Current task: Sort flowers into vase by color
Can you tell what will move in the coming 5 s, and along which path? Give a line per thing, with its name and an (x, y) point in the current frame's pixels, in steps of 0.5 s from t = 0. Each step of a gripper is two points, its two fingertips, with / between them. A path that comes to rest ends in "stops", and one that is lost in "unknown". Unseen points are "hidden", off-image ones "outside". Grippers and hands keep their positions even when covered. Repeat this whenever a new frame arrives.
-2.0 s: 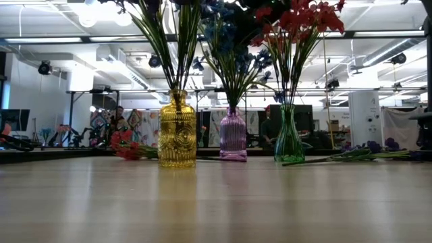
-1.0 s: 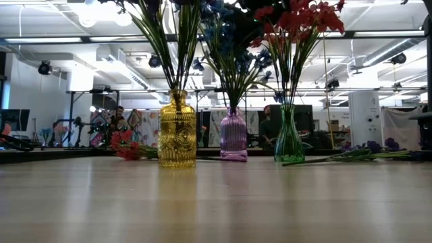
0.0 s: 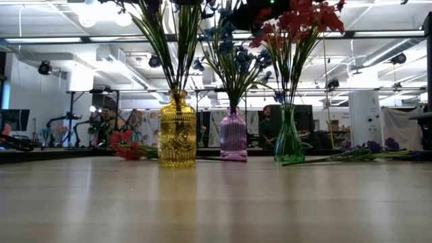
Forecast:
robot's left gripper: (132, 1)/(133, 1) (133, 2)/(134, 1) (133, 2)/(134, 1) (135, 4)/(136, 4) (134, 0)/(135, 0) (134, 1)/(135, 1) (133, 2)/(134, 2) (133, 2)/(134, 2) (133, 2)/(134, 2) outside outside
robot's right gripper: (222, 26)/(222, 27) (226, 23)/(226, 23) (226, 26)/(226, 26) (225, 26)/(226, 26) (217, 33)/(218, 33) (216, 35)/(216, 35) (215, 46)/(215, 47) (217, 50)/(217, 50) (216, 51)/(216, 51) outside outside

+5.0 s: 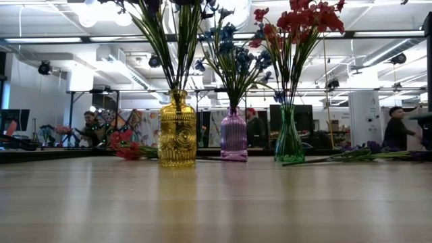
robot's right gripper: outside outside outside outside outside (210, 23)/(210, 24) (216, 34)/(216, 35) (218, 44)/(219, 44) (217, 53)/(218, 54) (216, 28)/(216, 28) outside

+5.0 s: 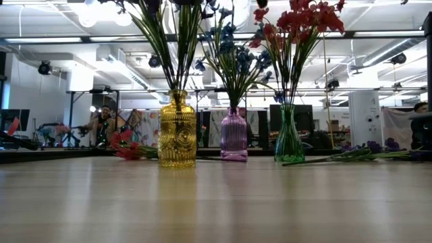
robot's left gripper: outside outside outside outside outside outside (160, 31)/(159, 31) (168, 65)/(166, 64) (174, 78)/(174, 78) (181, 86)/(181, 86) (183, 101)/(183, 101)

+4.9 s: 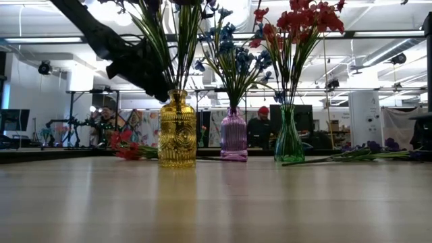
robot's left gripper: (183, 98)/(183, 98) (192, 102)/(192, 102) (196, 103)/(196, 103) (194, 105)/(194, 105) (203, 118)/(203, 117) (210, 119)/(209, 117) (211, 119)/(211, 116) (211, 120)/(212, 117) (219, 118)/(219, 115) (221, 123)/(221, 119) (224, 123)/(225, 121)

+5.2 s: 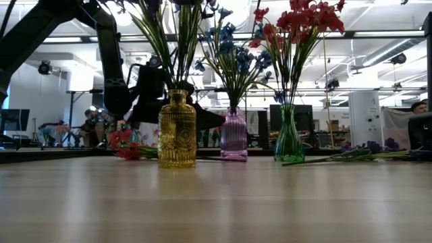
robot's left gripper: (224, 124)/(226, 122) (229, 129)/(234, 128) (231, 125)/(235, 125) (230, 129)/(236, 128) (229, 128)/(236, 126) stops

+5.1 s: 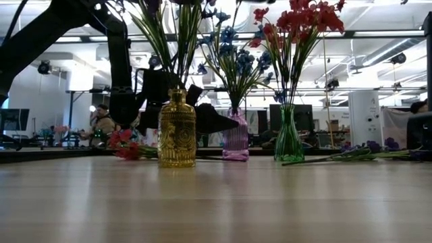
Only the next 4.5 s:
robot's right gripper: outside (220, 20)/(220, 20) (219, 34)/(219, 35) (217, 45)/(217, 45) (218, 50)/(218, 50) (218, 60)/(218, 60) (218, 61)/(218, 61) (218, 65)/(218, 65) (217, 69)/(218, 69) (219, 73)/(219, 73)

